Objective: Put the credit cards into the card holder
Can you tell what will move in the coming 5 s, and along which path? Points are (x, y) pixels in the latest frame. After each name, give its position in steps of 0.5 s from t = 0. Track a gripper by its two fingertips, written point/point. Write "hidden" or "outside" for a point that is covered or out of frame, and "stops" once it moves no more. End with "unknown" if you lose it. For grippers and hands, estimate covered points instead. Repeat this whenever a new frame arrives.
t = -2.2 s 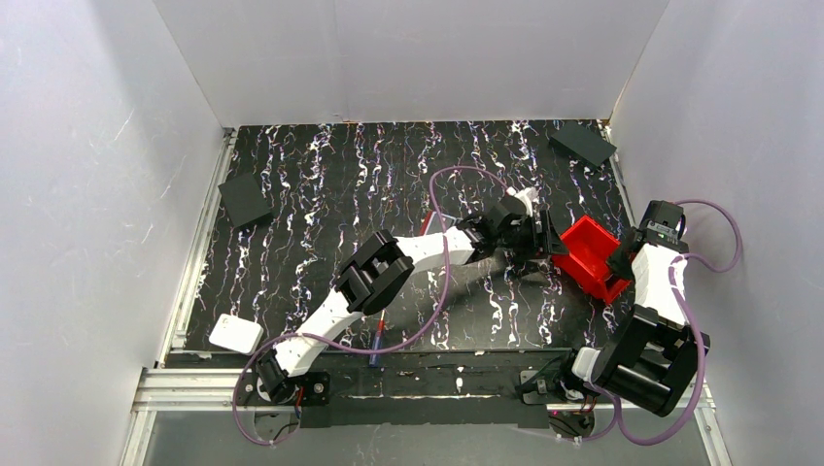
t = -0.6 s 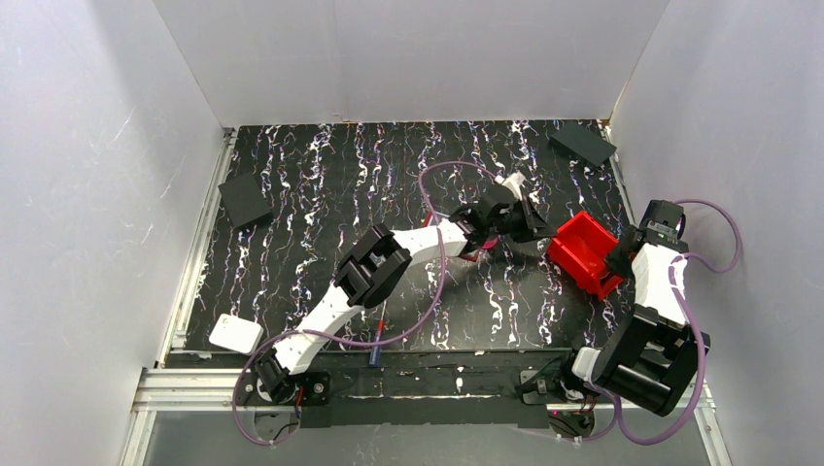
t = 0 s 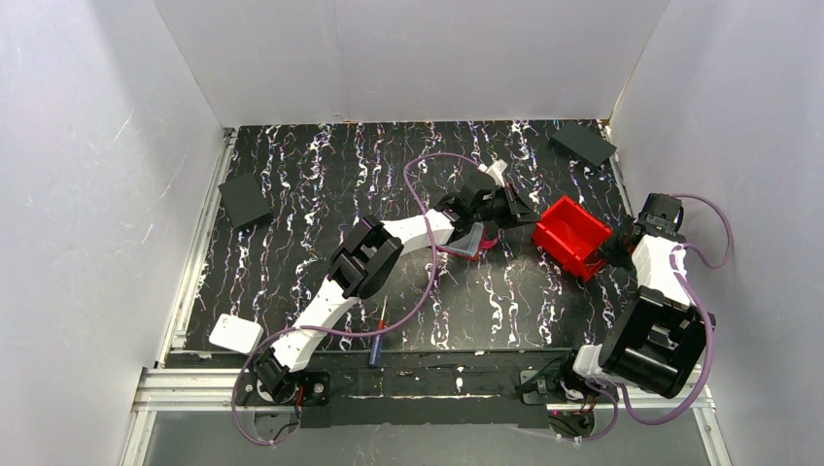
black credit card: (595, 255) (589, 252) (587, 251) (581, 246) (575, 241) (579, 238) (559, 230) (483, 209) (445, 195) (431, 189) (416, 192)
robot's left gripper: (538, 217)/(538, 217) (533, 214)/(533, 214) (533, 214)/(533, 213) (532, 214)/(532, 214) (526, 207)/(526, 207) (518, 214)/(528, 208) (490, 214)/(507, 201) (424, 199)/(434, 186) (418, 214)/(425, 201) (419, 201)/(422, 196) (403, 196)/(403, 196)
robot's right gripper: (601, 255)/(602, 256) (598, 253)/(600, 256) (598, 254)/(599, 255) (599, 253)/(599, 253) (606, 249)/(606, 249) (603, 233)/(603, 233) (576, 212)/(576, 212) (469, 198)/(469, 198) (437, 195)/(437, 195) (431, 192)/(431, 192) (438, 200)/(457, 205)

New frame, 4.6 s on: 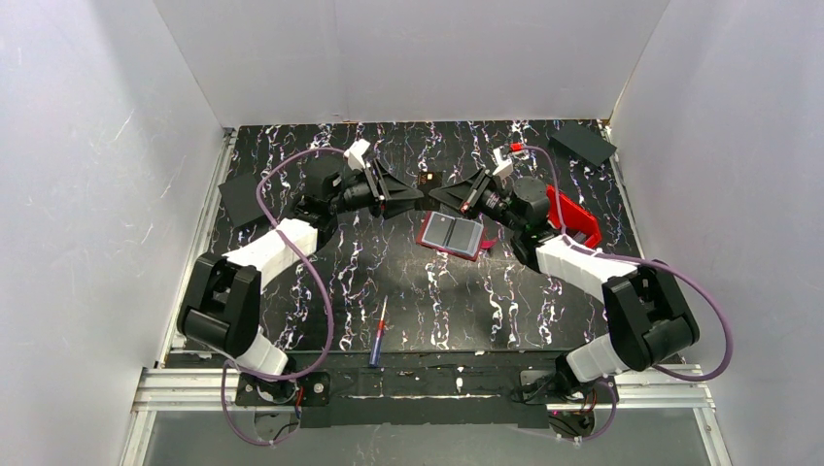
black credit card: (430, 189) (412, 194) (408, 219) (413, 223) (418, 227) (418, 230) (416, 232) (417, 230) (424, 224) (433, 219) (435, 219)
robot's left gripper: (419, 203)/(422, 197) (406, 197)/(406, 197) (402, 223)/(402, 223) (411, 219)/(411, 219) (414, 227)/(414, 227) (414, 231)/(414, 231) (411, 230)/(411, 230) (413, 228)/(413, 228) (413, 229)/(413, 229) (422, 224)/(422, 224) (430, 222)/(430, 222)
robot's right gripper: (432, 191)/(432, 191) (434, 195)/(451, 201) (459, 230)/(461, 230) (465, 233)/(465, 233) (471, 229)/(471, 229) (470, 229)/(470, 229) (470, 230)/(470, 230) (469, 230)/(469, 230) (469, 229)/(469, 229) (467, 230)/(468, 230) (445, 228)/(461, 234)

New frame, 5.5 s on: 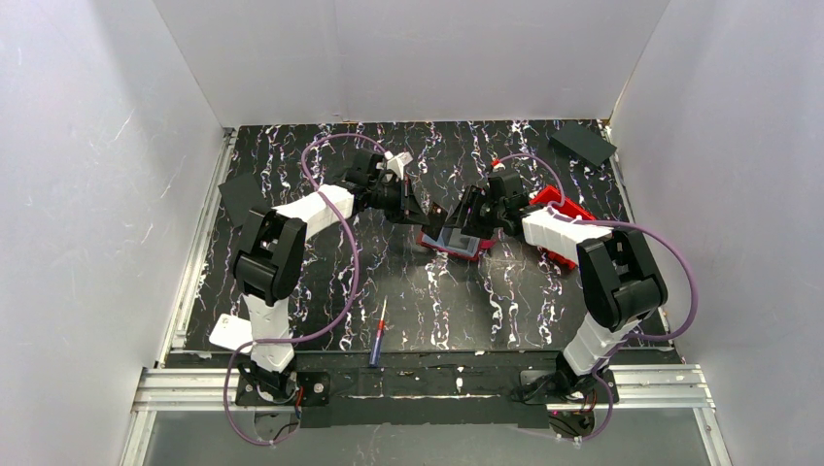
black credit card: (435, 220) (439, 229) (444, 237) (446, 244) (438, 242) (439, 226) (439, 228) (439, 230) (437, 235) stops
robot's left gripper: (430, 223)/(430, 223) (437, 229)/(437, 229) (439, 237)/(439, 237) (444, 244)/(444, 244) (430, 239)/(430, 239) (434, 225)/(434, 225) (435, 229)/(435, 229) (435, 230)/(435, 230) (433, 237)/(433, 237) stops
robot's right gripper: (446, 222)/(462, 230) (459, 221)/(479, 230) (468, 223)/(475, 227) (467, 225)/(471, 227) (465, 233)/(466, 233) (469, 233)/(469, 233) (474, 232)/(474, 232) stops

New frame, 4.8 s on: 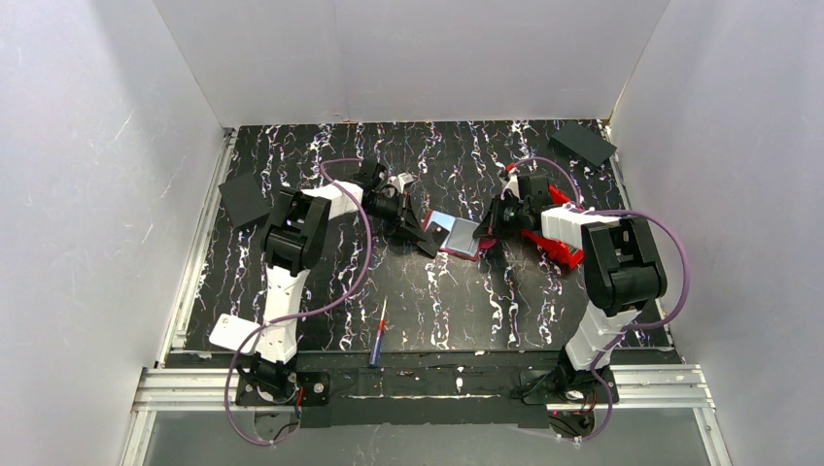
black credit card: (431, 239) (433, 234) (441, 186) (441, 166) (441, 153) (444, 151) (429, 174) (434, 209) (435, 221) (438, 229) (439, 230)
robot's left gripper: (427, 239)/(427, 239) (428, 237)/(428, 237) (434, 189)/(434, 189) (429, 167)/(429, 167) (433, 159)/(433, 159) (438, 165)/(439, 163) (437, 163)/(437, 163) (423, 197)/(423, 197) (432, 218)/(432, 218) (434, 229)/(434, 229) (437, 233)/(437, 233)
robot's right gripper: (475, 234)/(475, 234) (473, 234)/(478, 235) (449, 195)/(462, 205) (457, 170)/(463, 183) (452, 165)/(453, 172) (447, 163)/(447, 163) (445, 164)/(445, 167) (455, 209)/(457, 210) (463, 232)/(463, 232) (470, 236)/(470, 236) (470, 236)/(470, 236)

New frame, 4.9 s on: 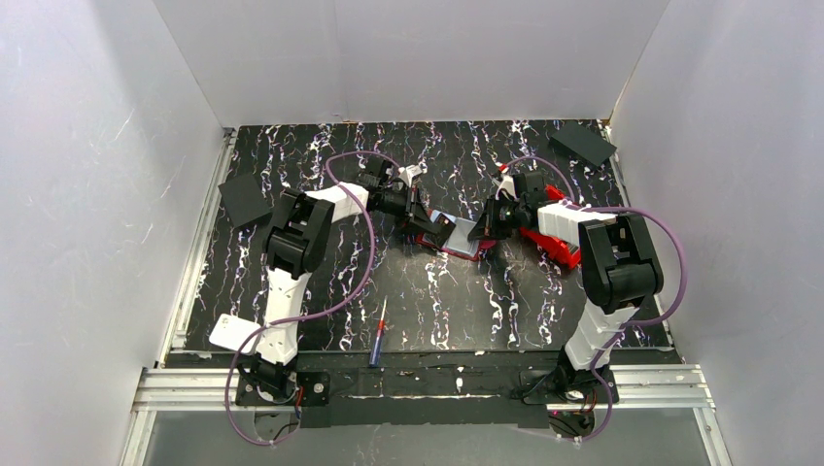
black credit card: (439, 230) (440, 229) (444, 228) (445, 228) (448, 229) (451, 231) (453, 232) (458, 233) (463, 234) stops
robot's left gripper: (437, 233)/(437, 233) (438, 233)/(438, 233) (445, 228)/(445, 228) (447, 228)/(447, 228) (451, 231)/(451, 231) (453, 234)/(456, 232) (442, 232)/(457, 226) (444, 225)/(460, 223) (452, 228)/(467, 224) (462, 227)/(474, 220) (458, 226)/(472, 219)
robot's right gripper: (470, 236)/(470, 236) (470, 236)/(470, 236) (470, 236)/(470, 236) (470, 236)/(470, 236) (470, 236)/(470, 236) (473, 238)/(477, 239) (474, 238)/(480, 240) (473, 240)/(480, 242) (473, 240)/(480, 242) (474, 240)/(480, 242) (482, 227)/(493, 230)

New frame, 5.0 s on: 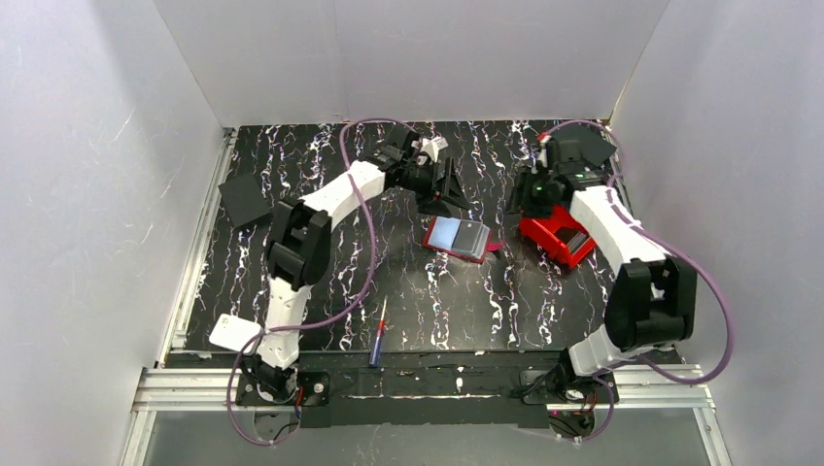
robot's left gripper: (454, 215)/(470, 209) (438, 226)/(454, 225) (441, 232)/(457, 233) stops
robot's right gripper: (503, 211)/(520, 214) (574, 214)/(603, 233) (569, 223)/(601, 242) (565, 230)/(597, 248) (565, 233)/(596, 251) (560, 235)/(592, 252) (572, 238)/(590, 248) (575, 246)/(587, 251) (575, 240)/(589, 246) (581, 242)/(583, 242) (584, 239)/(584, 240)

